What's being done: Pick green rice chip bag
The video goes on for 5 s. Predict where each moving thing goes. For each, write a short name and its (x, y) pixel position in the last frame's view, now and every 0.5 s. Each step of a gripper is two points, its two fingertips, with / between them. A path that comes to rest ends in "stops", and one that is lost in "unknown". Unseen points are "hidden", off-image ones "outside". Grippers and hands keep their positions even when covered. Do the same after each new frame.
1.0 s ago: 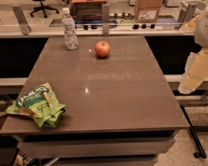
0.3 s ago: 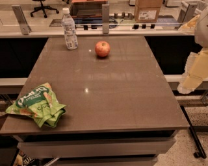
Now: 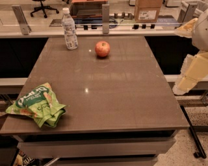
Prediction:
green rice chip bag: (37, 106) (37, 106) (37, 106) (37, 106) (37, 106) (37, 106) (37, 106) (37, 106) (37, 106) (27, 105) (21, 106)
robot gripper: (175, 32)/(176, 92) (159, 40)/(154, 97) (138, 46)/(131, 102) (119, 51)/(110, 109) (108, 56)/(98, 112) (95, 59)/(87, 114) (83, 66)/(76, 120) (71, 75)/(64, 129) (55, 87)/(47, 133) (37, 96)/(33, 129) (32, 103)/(27, 124)

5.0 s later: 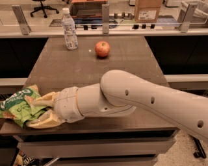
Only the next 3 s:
green rice chip bag: (21, 106) (20, 106) (20, 106) (23, 98) (25, 85) (26, 71) (28, 57)
robot gripper: (32, 103)/(27, 124) (30, 105)/(27, 122) (31, 104)/(28, 120) (35, 89)/(32, 106) (37, 72)/(33, 88) (38, 56)/(33, 73) (40, 39)/(34, 58)

